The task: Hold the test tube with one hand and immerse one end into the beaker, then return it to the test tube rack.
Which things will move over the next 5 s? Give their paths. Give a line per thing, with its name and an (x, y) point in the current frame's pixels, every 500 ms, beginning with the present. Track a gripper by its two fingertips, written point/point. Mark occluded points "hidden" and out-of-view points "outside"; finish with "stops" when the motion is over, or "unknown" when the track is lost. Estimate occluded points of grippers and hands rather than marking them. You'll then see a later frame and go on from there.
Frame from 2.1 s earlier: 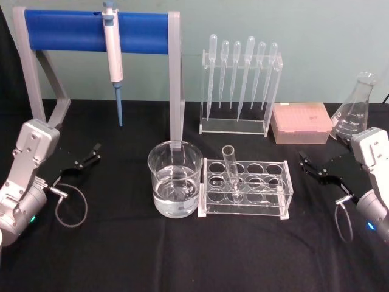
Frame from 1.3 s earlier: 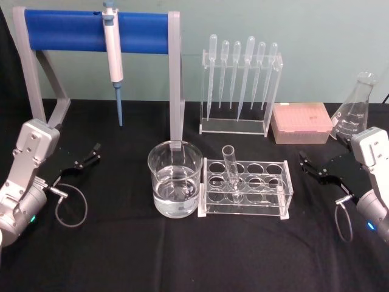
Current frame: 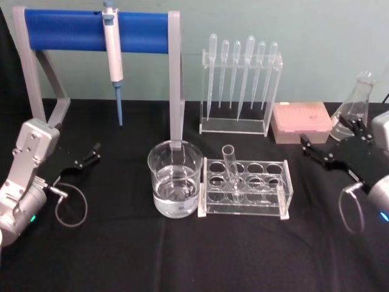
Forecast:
glass test tube: (232, 175) (232, 175) (232, 175) (232, 175) (232, 175) (233, 175) (233, 175) (234, 174) (238, 159) (243, 134) (246, 119)
robot's right gripper: (303, 141)/(340, 121) (282, 176)/(311, 145) (248, 196)/(270, 159) (230, 185)/(250, 150) (221, 185)/(240, 151) (222, 183)/(239, 153) (227, 174)/(235, 160) (229, 171)/(234, 163) (238, 154)/(243, 146) (243, 124)/(249, 116) (246, 109)/(252, 101)

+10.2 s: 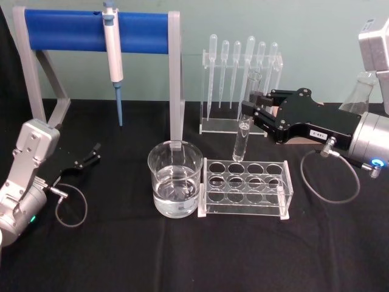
glass test tube: (246, 117) (218, 114) (190, 110) (179, 130) (176, 149) (177, 159) (179, 161) stops
robot's right gripper: (246, 109)/(252, 101) (237, 105)/(243, 97) (190, 97)/(196, 89) (176, 121)/(182, 113) (172, 146)/(177, 138) (175, 153)/(180, 146) (177, 156)/(182, 148) stops

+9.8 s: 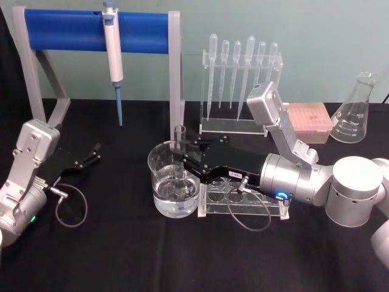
glass test tube: (180, 162) (180, 162) (180, 162) (179, 156) (179, 147) (186, 109) (218, 107) (236, 127) (249, 143) (244, 148) (243, 159)
robot's right gripper: (177, 156)/(182, 148) (177, 156)/(182, 148) (177, 156)/(182, 148) (177, 156)/(182, 148) (176, 141)/(181, 133) (186, 102)/(191, 93) (218, 100)/(223, 91) (251, 126)/(257, 117) (250, 136)/(256, 129) (244, 141)/(251, 133) (243, 153)/(249, 146)

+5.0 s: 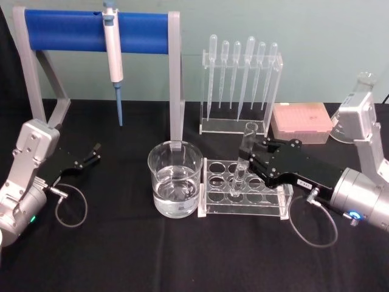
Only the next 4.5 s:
glass test tube: (243, 159) (241, 168) (241, 168) (244, 176) stops
robot's right gripper: (243, 153)/(249, 146) (240, 162)/(246, 155) (240, 162)/(246, 155) (234, 167)/(249, 150) (240, 140)/(267, 113) (282, 108)/(318, 93) (315, 122)/(354, 114) (314, 131)/(352, 125) stops

